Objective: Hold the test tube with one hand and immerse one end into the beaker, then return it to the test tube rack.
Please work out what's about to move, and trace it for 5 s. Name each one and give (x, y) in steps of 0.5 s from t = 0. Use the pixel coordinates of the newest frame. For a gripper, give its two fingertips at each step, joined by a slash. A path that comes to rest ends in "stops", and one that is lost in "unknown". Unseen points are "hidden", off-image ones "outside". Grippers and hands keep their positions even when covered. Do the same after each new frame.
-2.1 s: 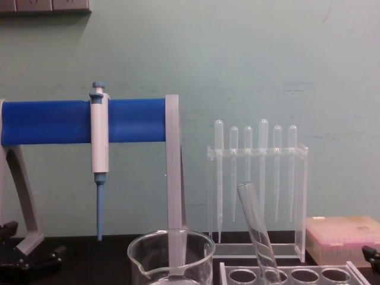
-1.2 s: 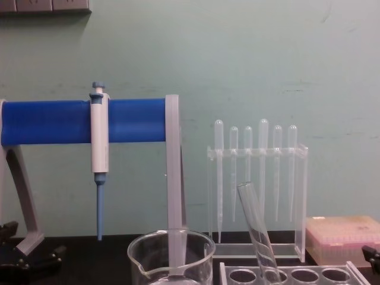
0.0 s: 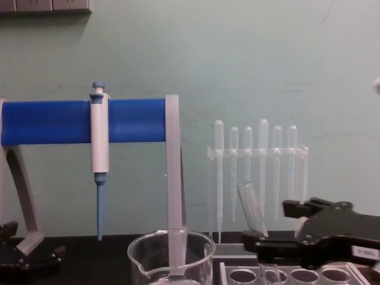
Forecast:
glass test tube: (267, 260) (267, 260) (267, 260) (271, 230) (276, 199) (279, 182) stops
robot's right gripper: (251, 242)/(289, 208) (227, 238)/(260, 209) (233, 231)/(252, 215) (241, 207)/(249, 201) (257, 137)/(267, 134) stops

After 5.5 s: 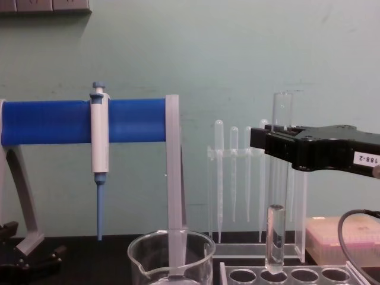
glass test tube: (278, 183) (278, 183) (277, 178) (232, 167) (176, 154) (175, 202) (173, 249) stops
robot's right gripper: (257, 139)/(267, 135) (257, 139)/(267, 135) (257, 139)/(267, 135) (217, 85)/(228, 83) (156, 111)/(167, 108) (155, 181)/(166, 176) (152, 208)/(163, 202) stops

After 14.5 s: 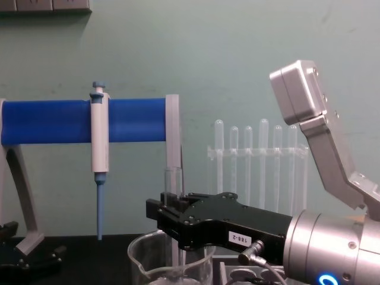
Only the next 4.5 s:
glass test tube: (175, 249) (175, 248) (180, 152) (228, 142) (289, 185) (283, 213) (273, 243) (265, 260) stops
robot's right gripper: (153, 208)/(163, 202) (153, 208)/(163, 202) (154, 123)/(165, 118) (226, 73)/(237, 70) (266, 141)/(276, 137) (260, 169)/(270, 164) (247, 204)/(257, 198) (241, 224)/(255, 213) (299, 249)/(336, 224) (379, 238)/outside

